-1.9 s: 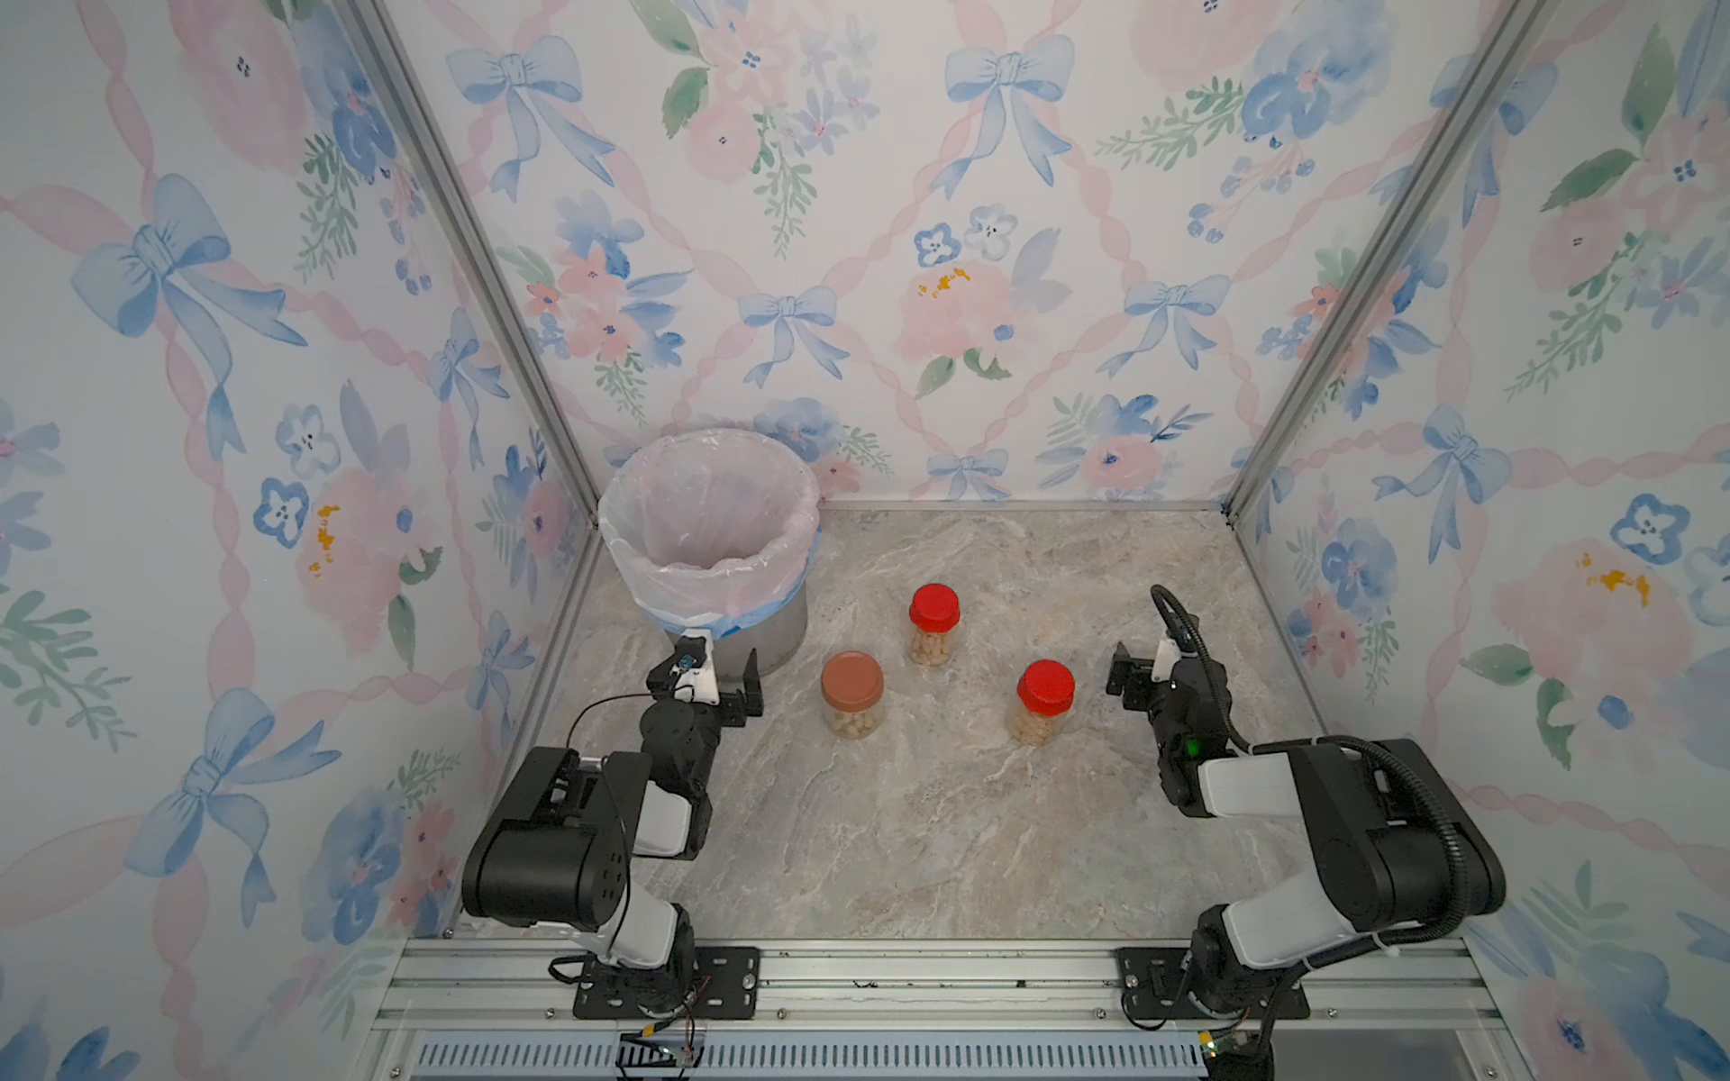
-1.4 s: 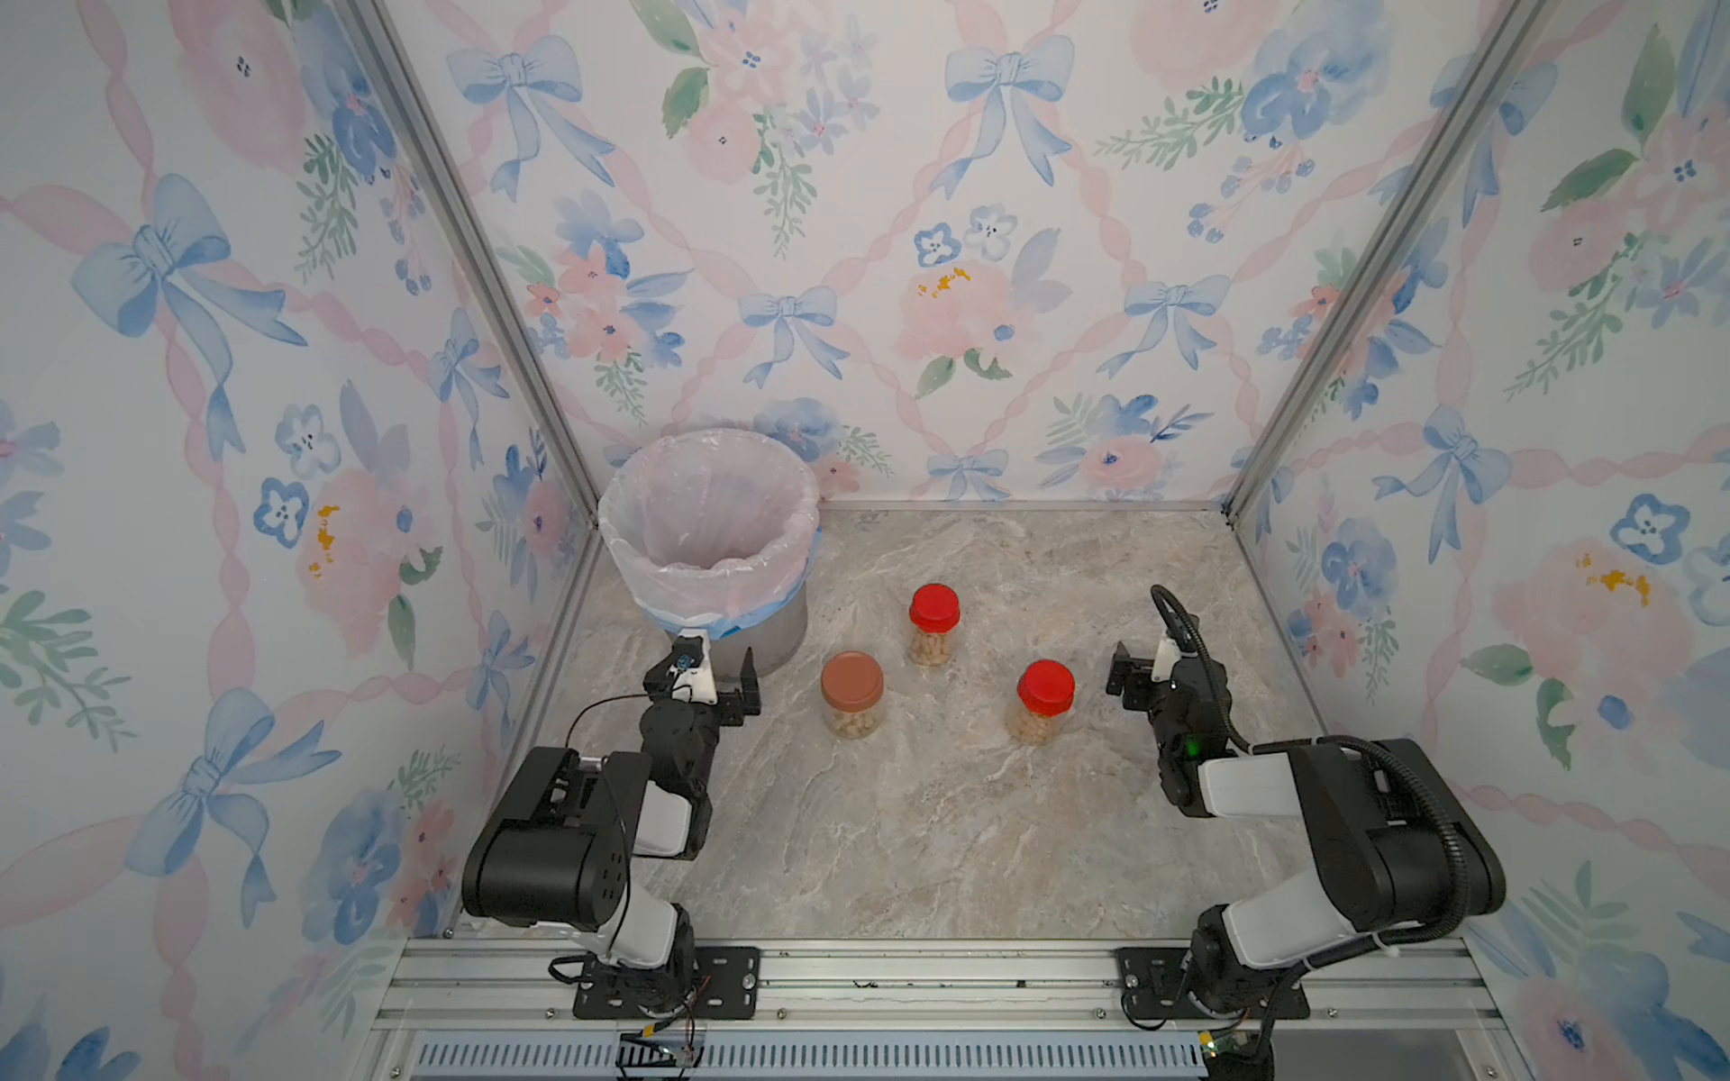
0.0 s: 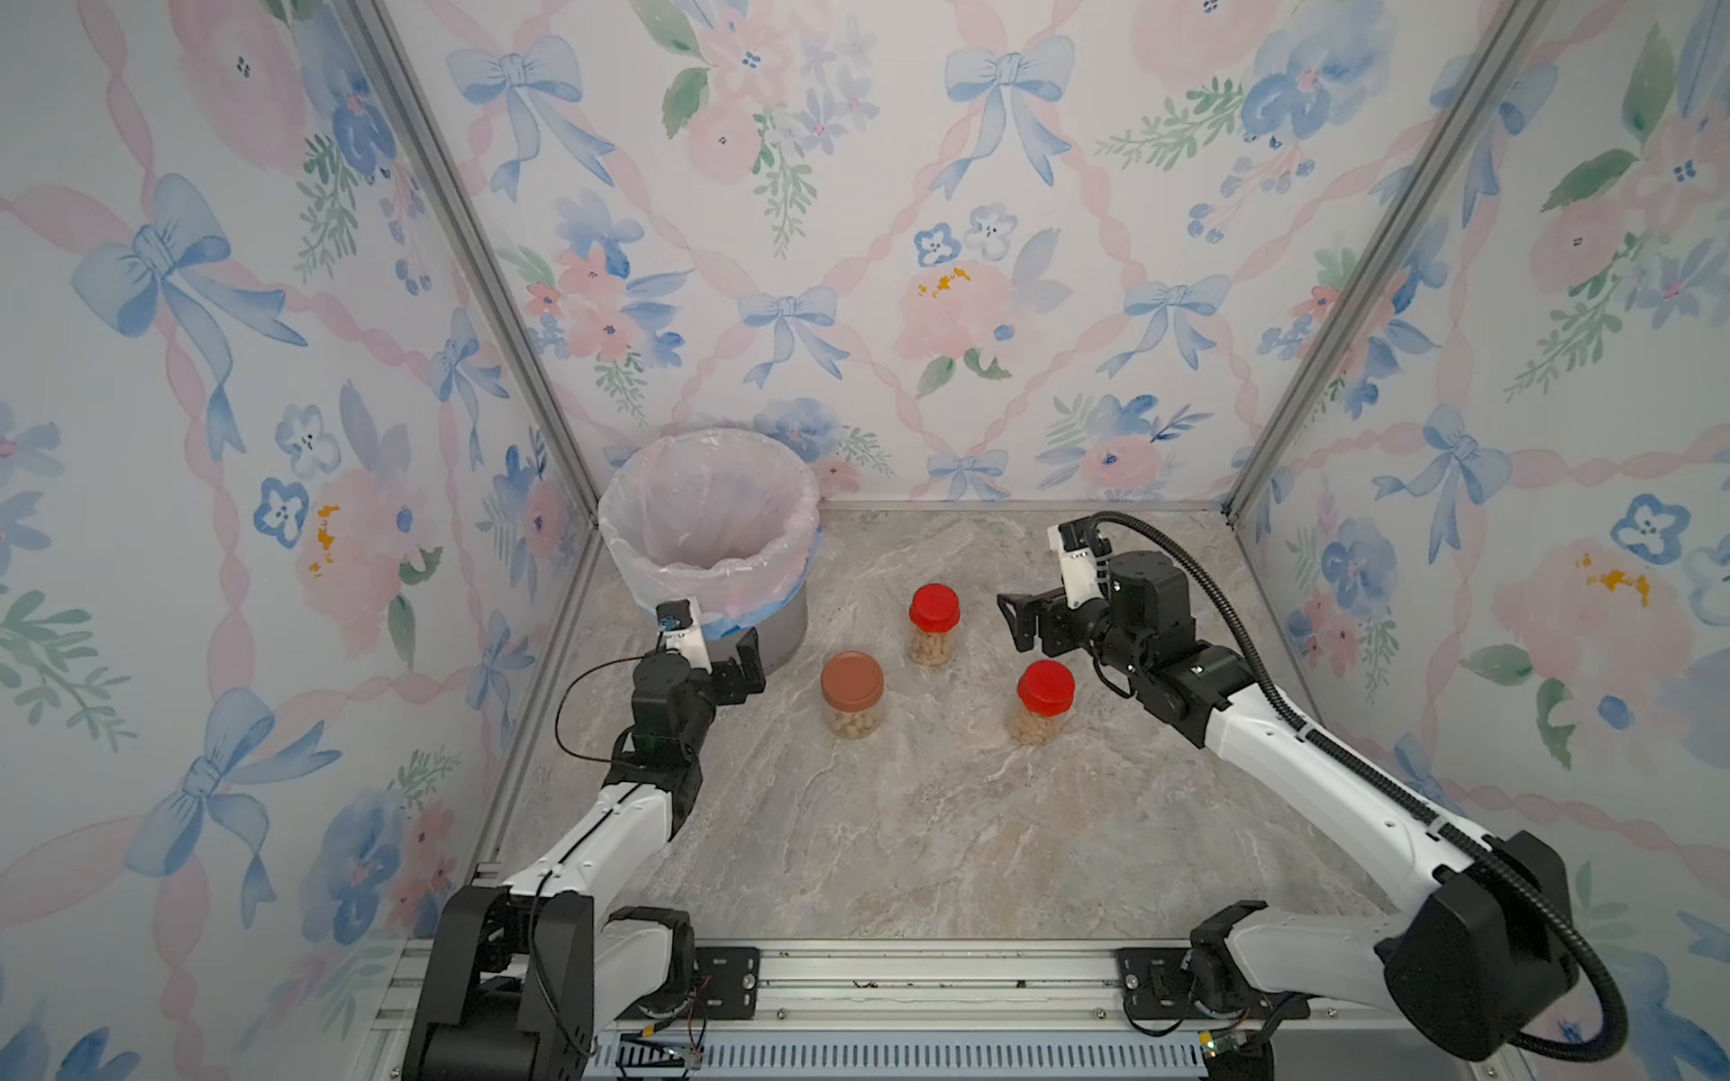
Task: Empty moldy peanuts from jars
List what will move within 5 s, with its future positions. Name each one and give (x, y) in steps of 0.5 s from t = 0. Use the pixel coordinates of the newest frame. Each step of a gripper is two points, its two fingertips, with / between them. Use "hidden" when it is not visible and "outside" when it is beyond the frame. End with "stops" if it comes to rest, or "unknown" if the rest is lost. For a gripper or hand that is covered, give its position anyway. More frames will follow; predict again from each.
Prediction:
trash bin with plastic liner: (711, 551) (711, 551) (711, 551) (711, 551) (712, 549) (720, 525) (731, 492) stops
robot's left gripper: (687, 639)/(754, 634) (685, 636)/(752, 628) (702, 642)/(767, 637) (699, 643)/(766, 638) (690, 643)/(758, 636) (687, 605)/(753, 594) (746, 575)/(808, 573) (744, 589)/(811, 590) (796, 592)/(866, 606) (855, 623)/(927, 645) (836, 634)/(909, 653)
robot's right gripper: (1001, 598)/(1062, 579) (967, 621)/(1024, 593) (940, 643)/(992, 611) (918, 667)/(968, 631) (899, 678)/(948, 640) (893, 681)/(942, 643) (898, 676)/(948, 640) (911, 674)/(962, 641) (1010, 649)/(1075, 632) (1047, 690)/(1116, 682) (1053, 722)/(1124, 717)

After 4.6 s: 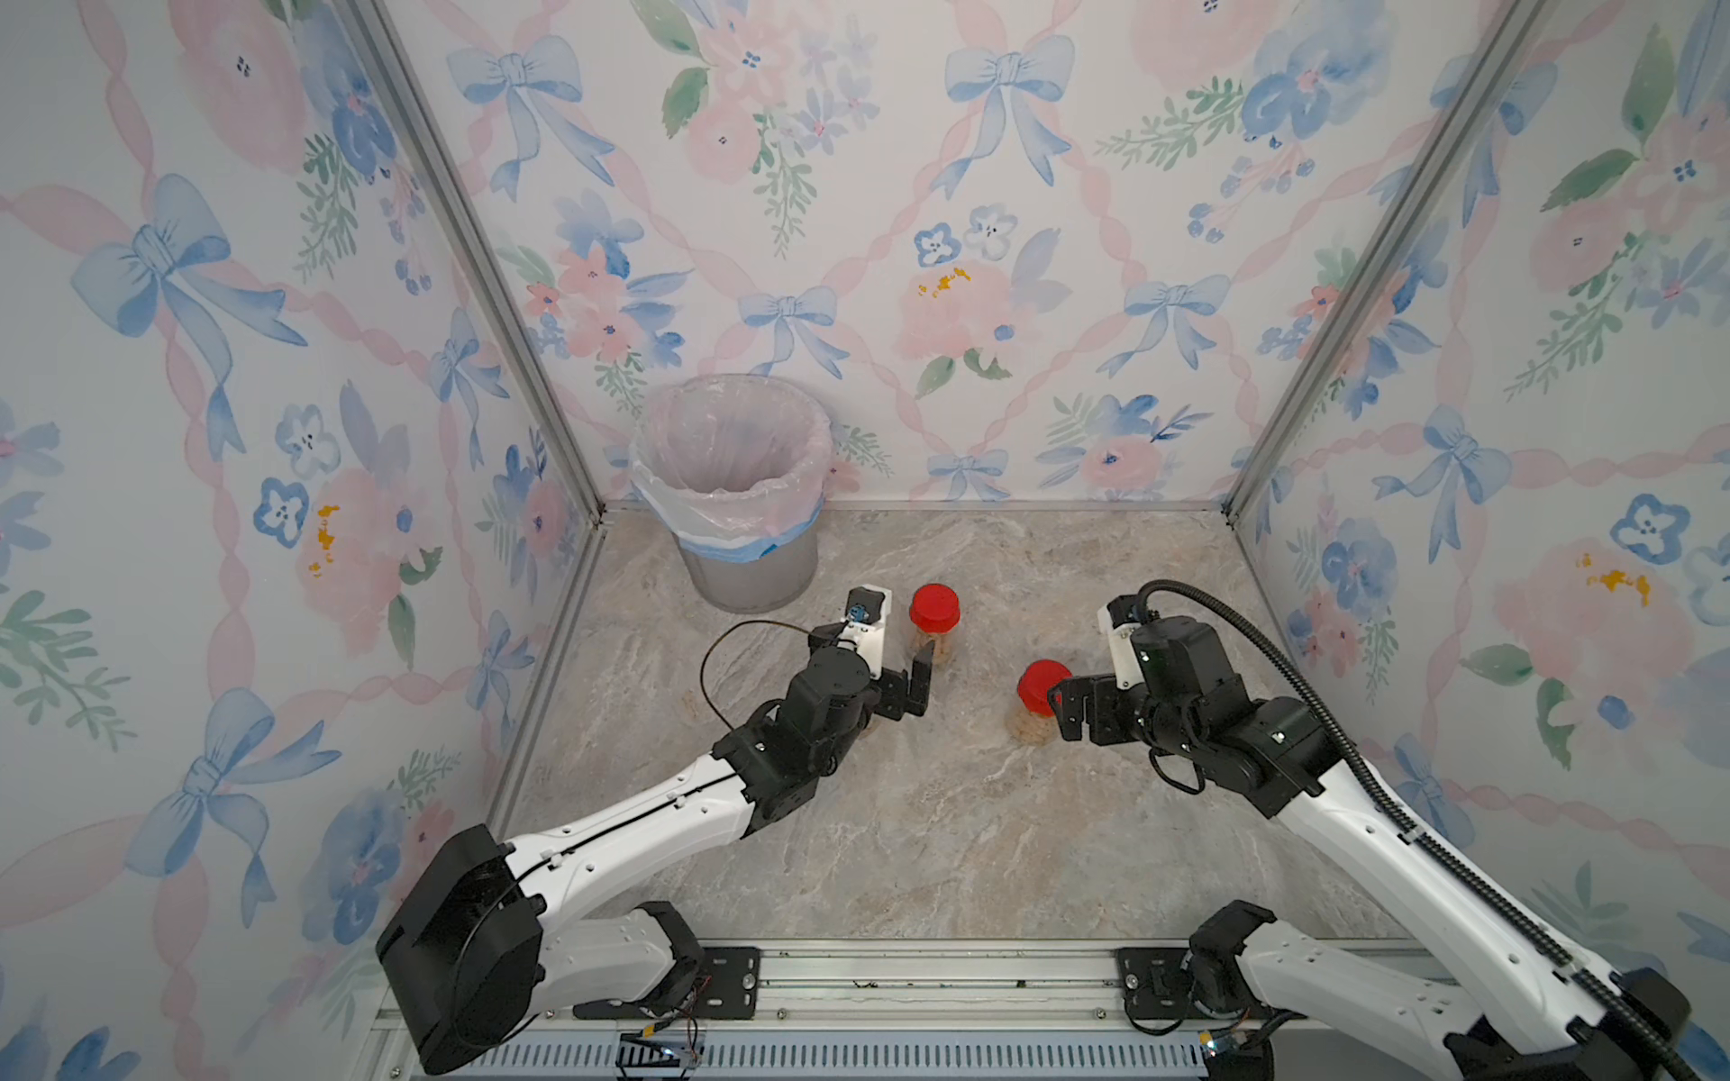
peanut jar with brown lid: (852, 695) (852, 695) (852, 695) (852, 695) (848, 693) (846, 692) (846, 692) (846, 692) (849, 692) (867, 663) (896, 629)
robot's left gripper: (859, 622)/(931, 645) (832, 638)/(905, 656) (779, 651)/(854, 656) (707, 671)/(780, 655) (702, 679)/(774, 659) (700, 682)/(771, 662) (701, 682)/(772, 663) (702, 683)/(772, 663) (703, 682)/(773, 664) (714, 678)/(784, 666) (788, 660)/(855, 681)
robot's right gripper: (1049, 695)/(1119, 688) (1051, 723)/(1123, 717) (956, 736)/(1022, 708) (840, 723)/(899, 688) (820, 712)/(878, 680) (824, 702)/(882, 672) (816, 699)/(874, 670) (811, 693)/(868, 666) (818, 692)/(868, 668) (832, 692)/(885, 672) (878, 612)/(932, 604)

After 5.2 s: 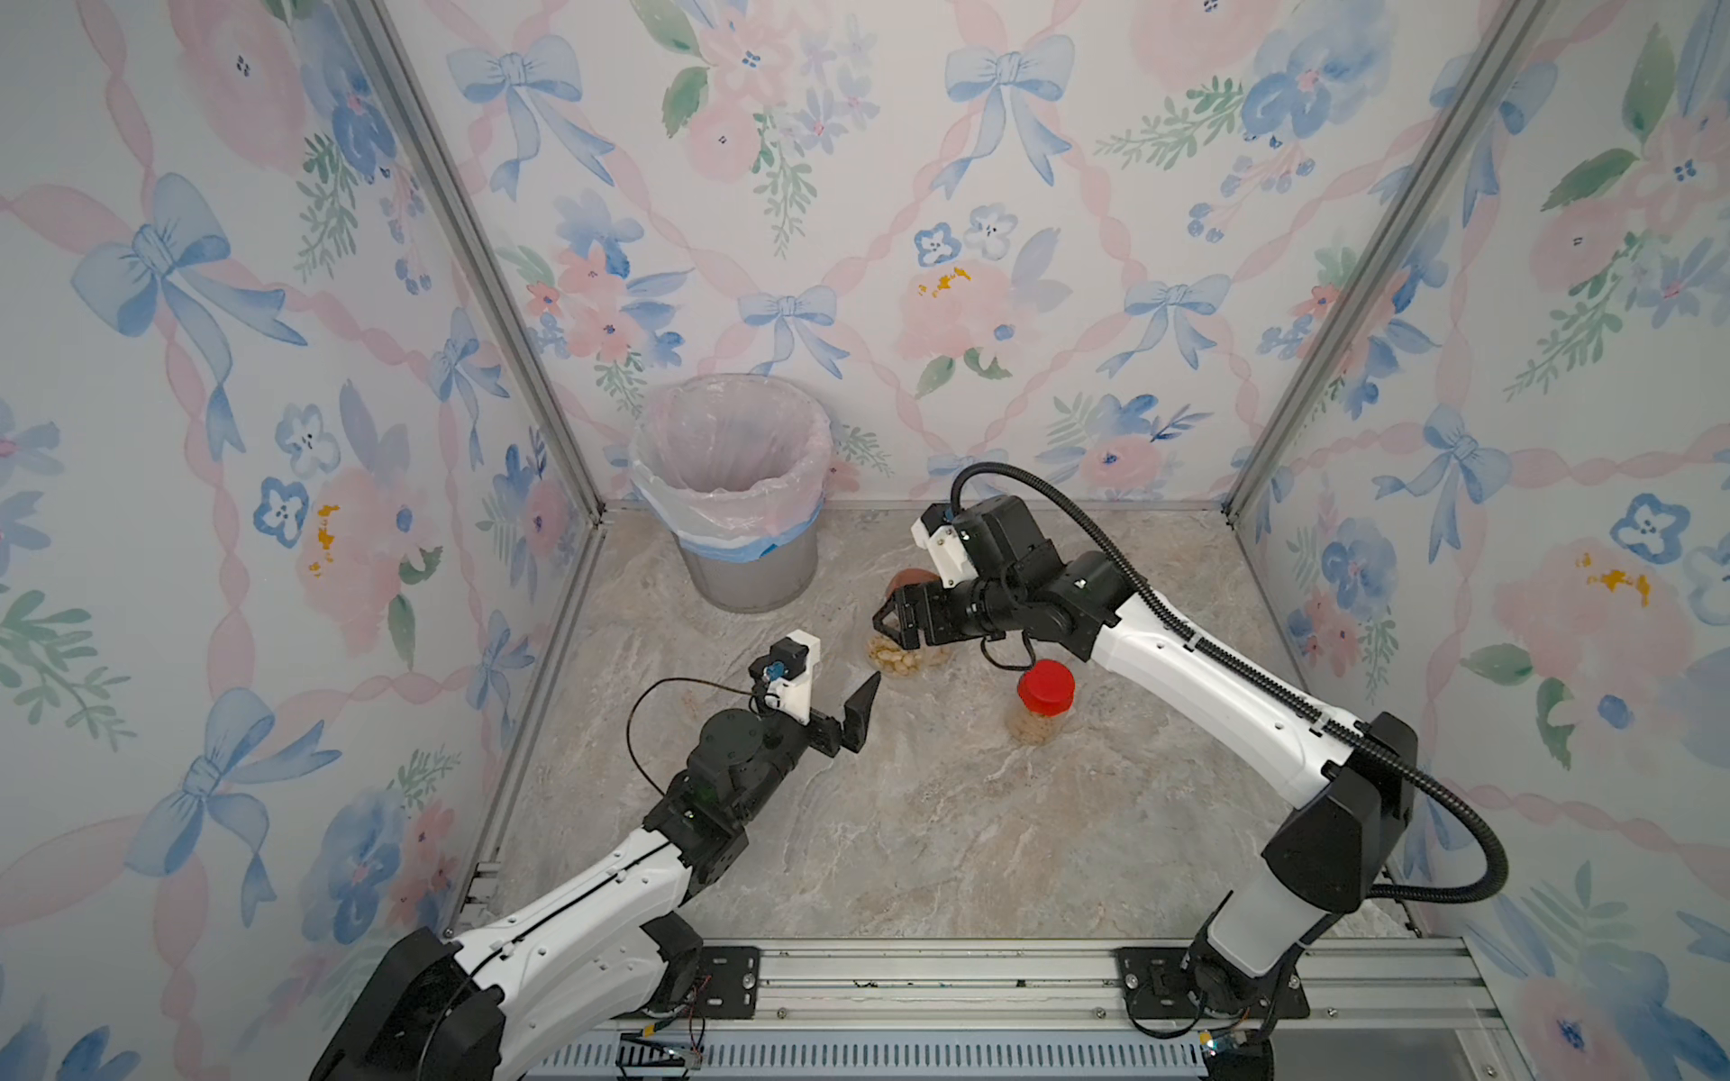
peanut jar with brown lid: (908, 622) (896, 618) (883, 621) (873, 624) (873, 624) (873, 624) (869, 624) stops
robot's left gripper: (812, 644)/(878, 676) (832, 632)/(896, 672) (837, 625)/(901, 665) (837, 619)/(901, 659) (835, 617)/(900, 655) (844, 620)/(902, 658) (842, 622)/(899, 659) (842, 624)/(899, 661) (840, 625)/(897, 660) stops
robot's right gripper: (878, 620)/(931, 612) (865, 619)/(916, 611) (846, 626)/(896, 615) (842, 625)/(892, 614) (839, 625)/(888, 614) (842, 627)/(892, 615) (836, 629)/(887, 615) (835, 631)/(886, 616) (832, 630)/(886, 616) (823, 623)/(884, 616) (827, 608)/(887, 603)

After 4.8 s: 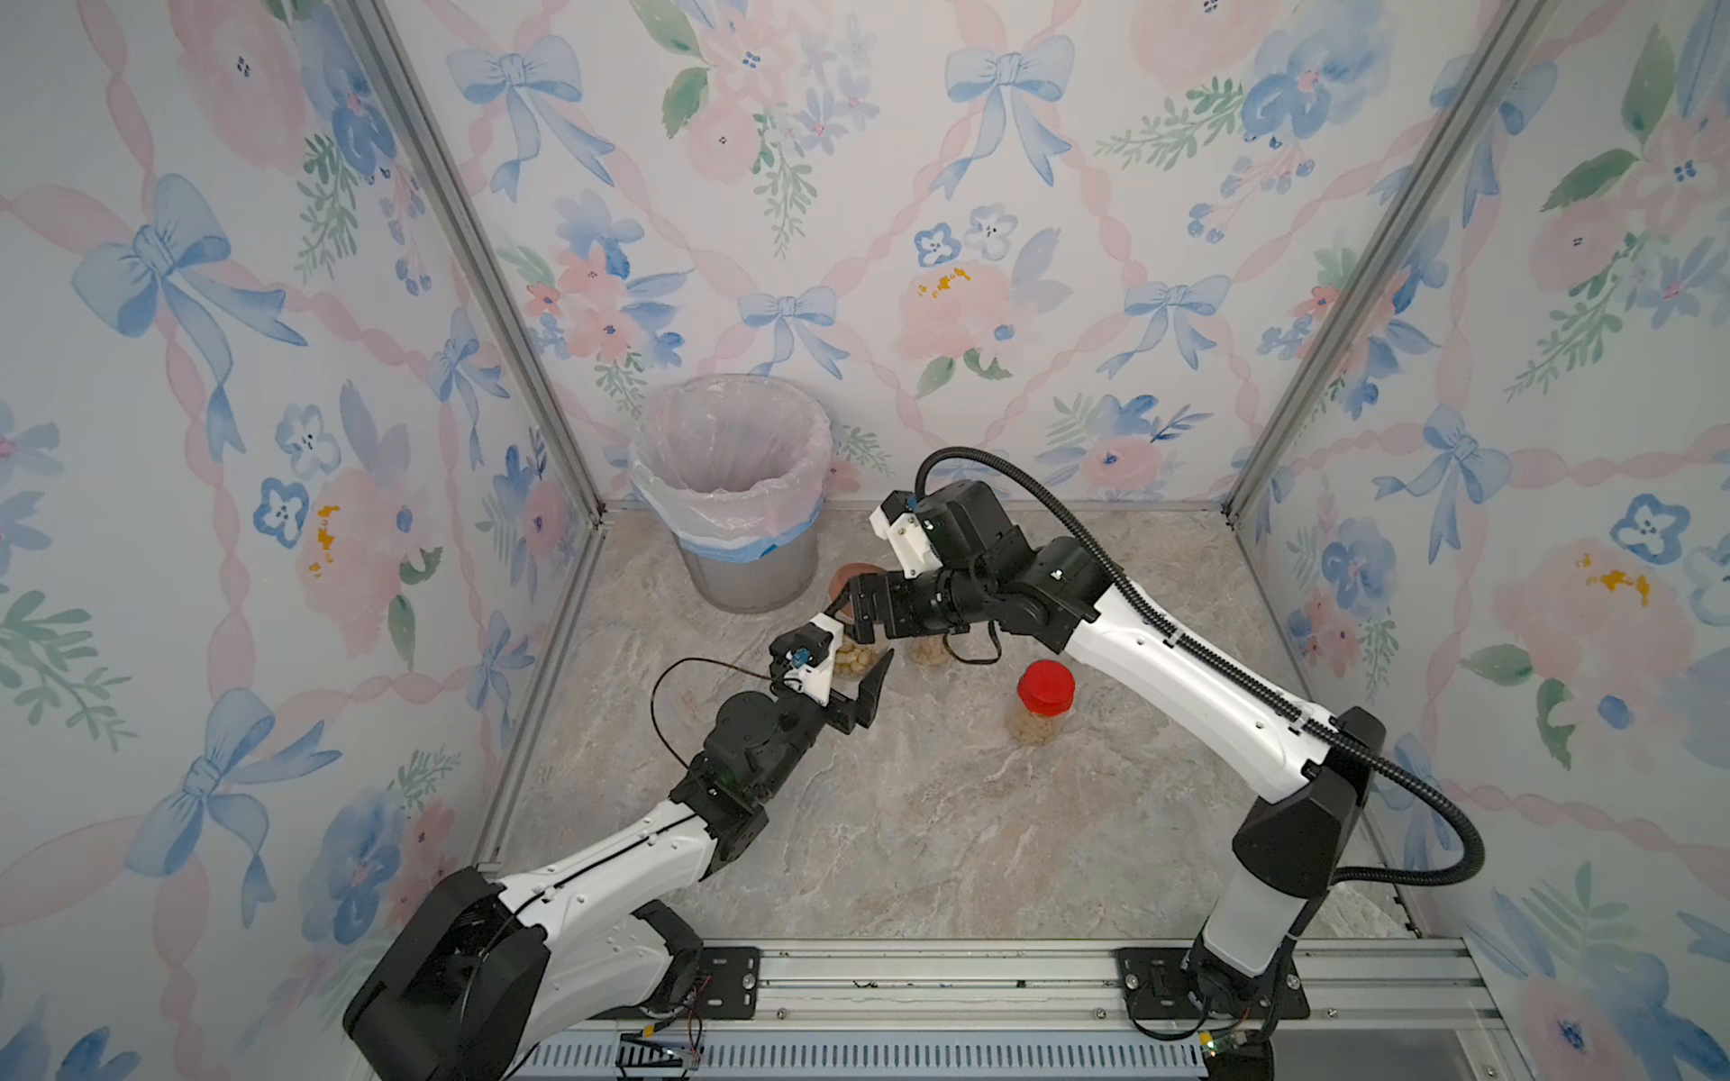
peanut jar with brown lid: (860, 619) (852, 622) (852, 624) (852, 627) (852, 630) (852, 633) (854, 638) (862, 643) (874, 646) (904, 660) (941, 684)
robot's left gripper: (831, 620)/(890, 653) (827, 622)/(887, 655) (827, 625)/(886, 658) (826, 627)/(885, 660) (826, 627)/(885, 660) (827, 627)/(886, 661) (833, 632)/(891, 669) (839, 639)/(896, 678) (839, 640)/(895, 680) (873, 645)/(926, 693) (898, 666)/(947, 720)
robot's right gripper: (826, 617)/(887, 611) (826, 608)/(886, 604) (825, 615)/(887, 606) (828, 619)/(891, 603) (825, 623)/(886, 602) (826, 624)/(885, 595) (823, 624)/(881, 591) (823, 609)/(881, 579) (837, 593)/(893, 569) (935, 564)/(1000, 560) (950, 650)/(1014, 656)

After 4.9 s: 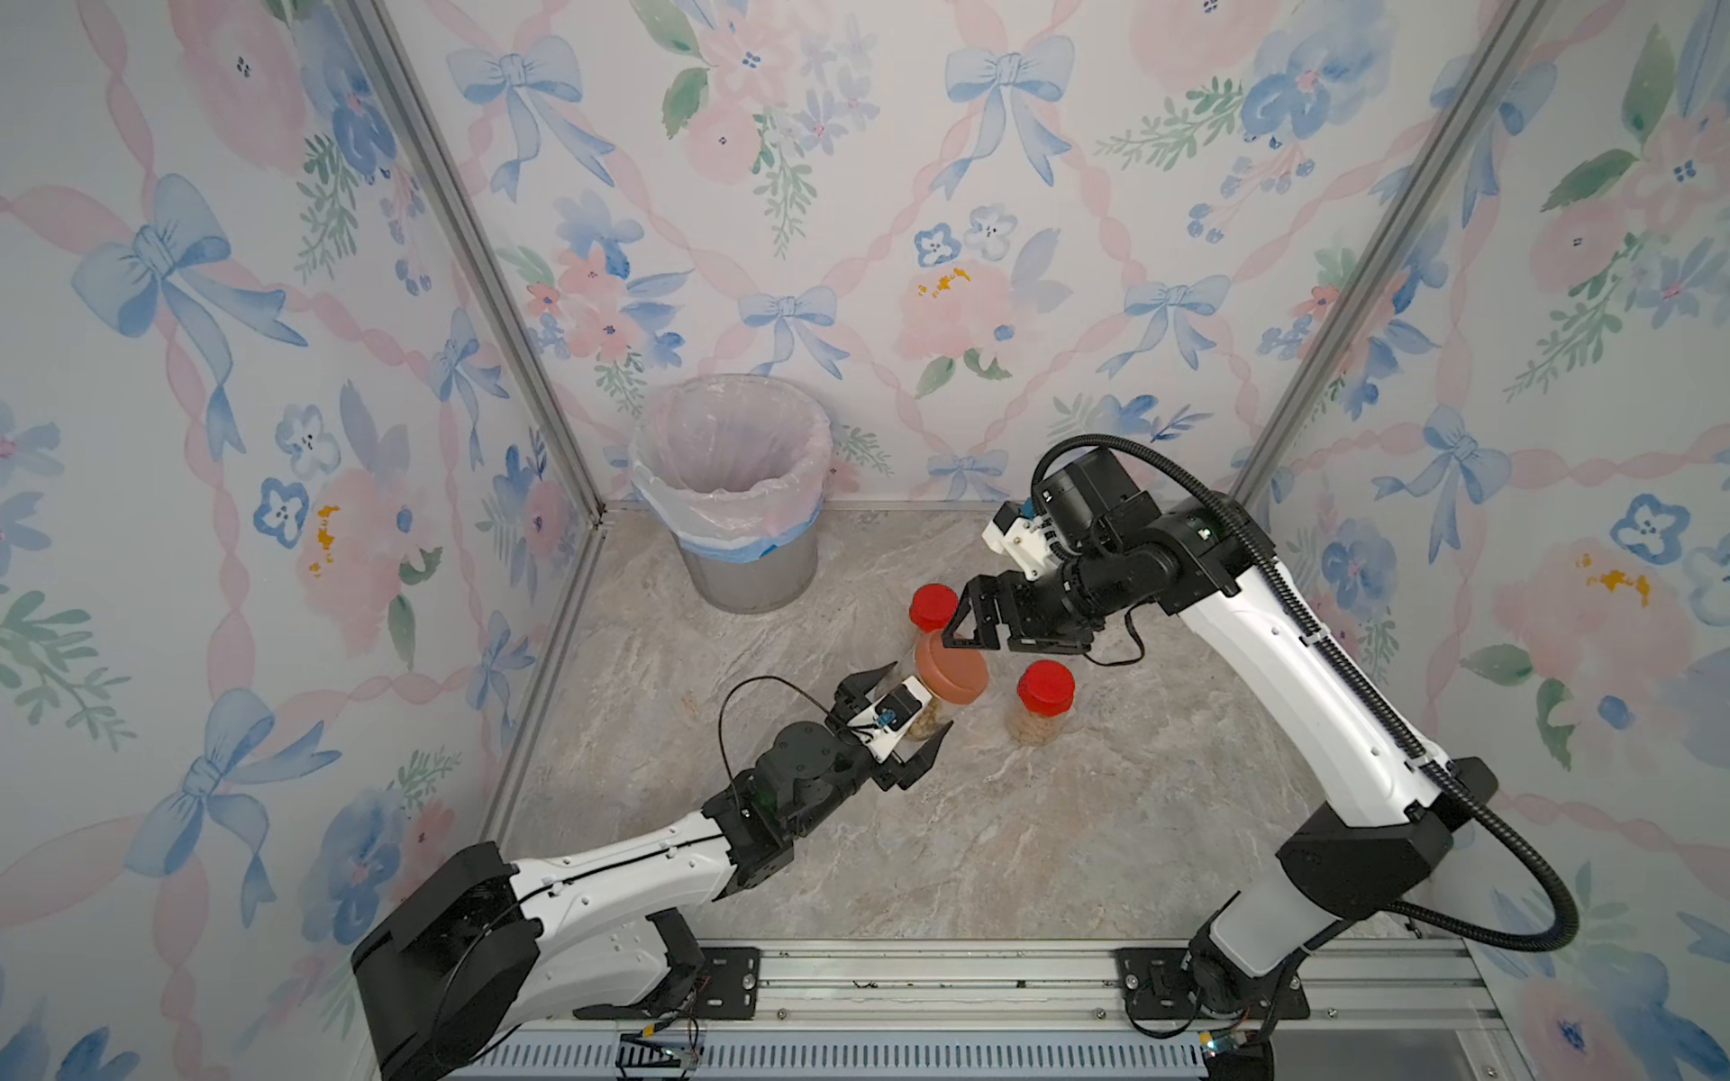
robot's right gripper: (947, 639)/(1010, 644) (944, 663)/(1009, 668) (932, 659)/(999, 664) (919, 669)/(982, 671) (922, 682)/(975, 668) (938, 710)/(968, 665) (944, 705)/(973, 650) (954, 665)/(995, 624) (913, 633)/(984, 637) (924, 645)/(998, 650) (916, 647)/(990, 652)

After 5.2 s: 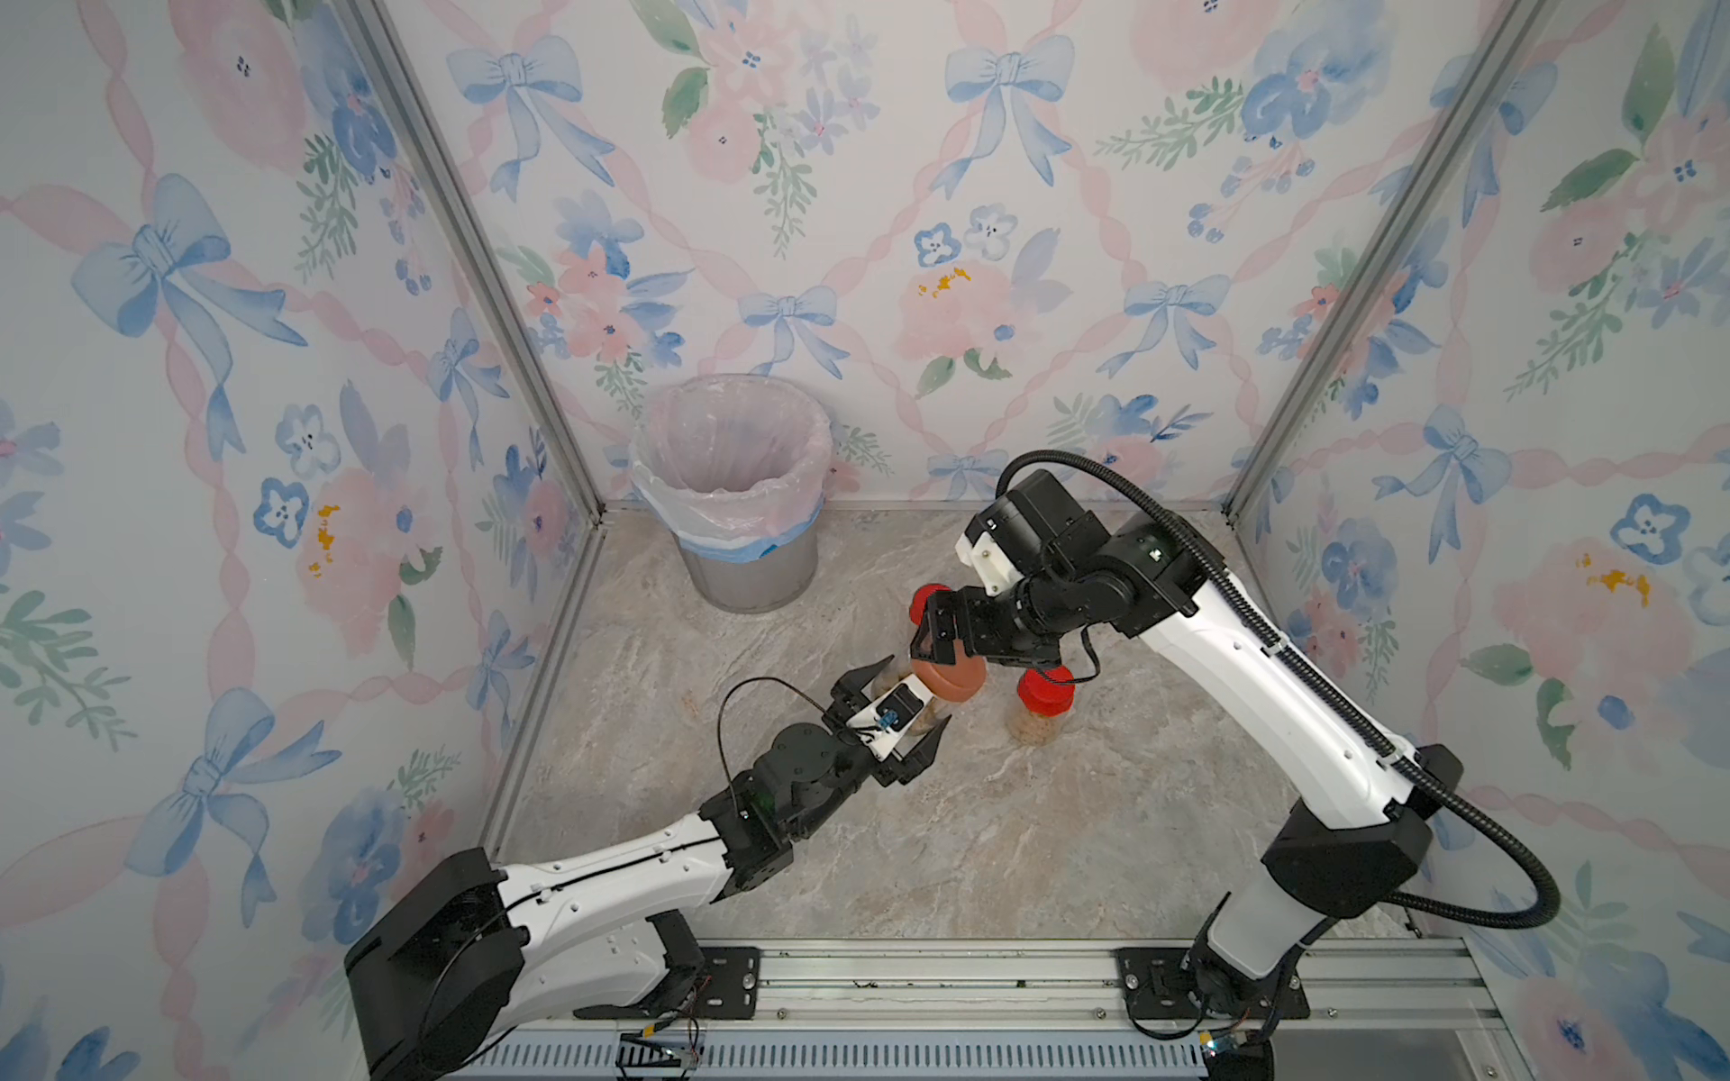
robot's right gripper: (913, 652)/(986, 656) (915, 662)/(976, 660) (917, 688)/(958, 652) (925, 689)/(955, 644) (924, 692)/(955, 646) (917, 706)/(950, 652) (915, 710)/(948, 654) (926, 716)/(957, 658) (933, 739)/(966, 683) (987, 730)/(1027, 681) (943, 600)/(1005, 612)

